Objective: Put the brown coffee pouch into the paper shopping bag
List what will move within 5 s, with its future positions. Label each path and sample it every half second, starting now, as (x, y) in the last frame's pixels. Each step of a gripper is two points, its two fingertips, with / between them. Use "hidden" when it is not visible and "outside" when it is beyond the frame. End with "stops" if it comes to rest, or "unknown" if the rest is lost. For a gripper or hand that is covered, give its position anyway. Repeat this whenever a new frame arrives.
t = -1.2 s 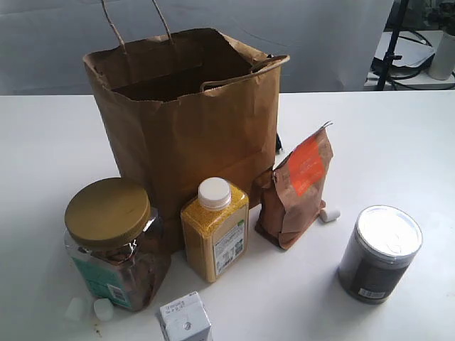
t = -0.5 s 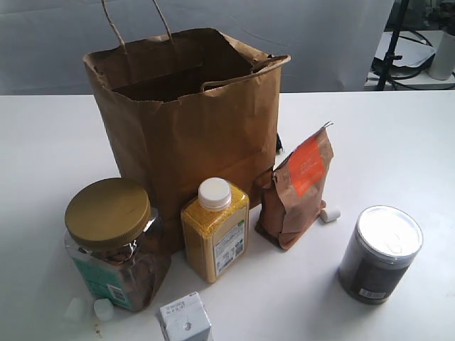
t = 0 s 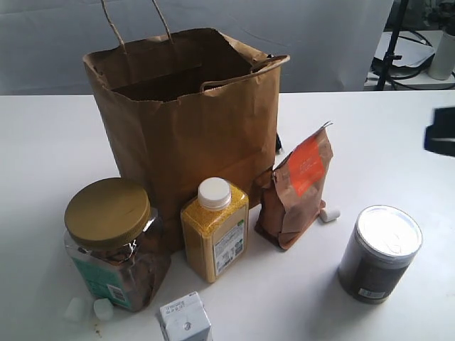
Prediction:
brown coffee pouch with orange label: (296, 190) (296, 190) (296, 190) (296, 193) (343, 116) (318, 23) (255, 20) (201, 37) hidden hidden hidden
robot's right gripper: (442, 143)/(442, 143) (292, 111)/(335, 132) (280, 155)/(317, 169) (297, 160)/(314, 165) (353, 82)/(366, 85) outside outside (213, 1)/(222, 3) outside outside (442, 84)/(442, 84)

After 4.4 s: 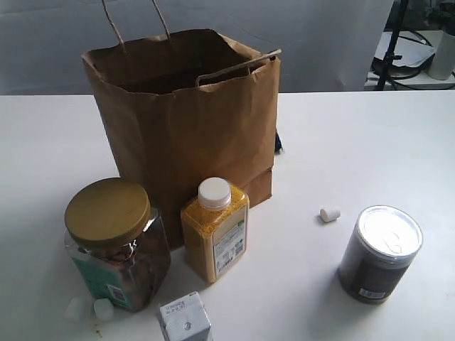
robot's right gripper: outside (447, 44)/(447, 44) (452, 156)/(452, 156) outside outside outside outside outside stops

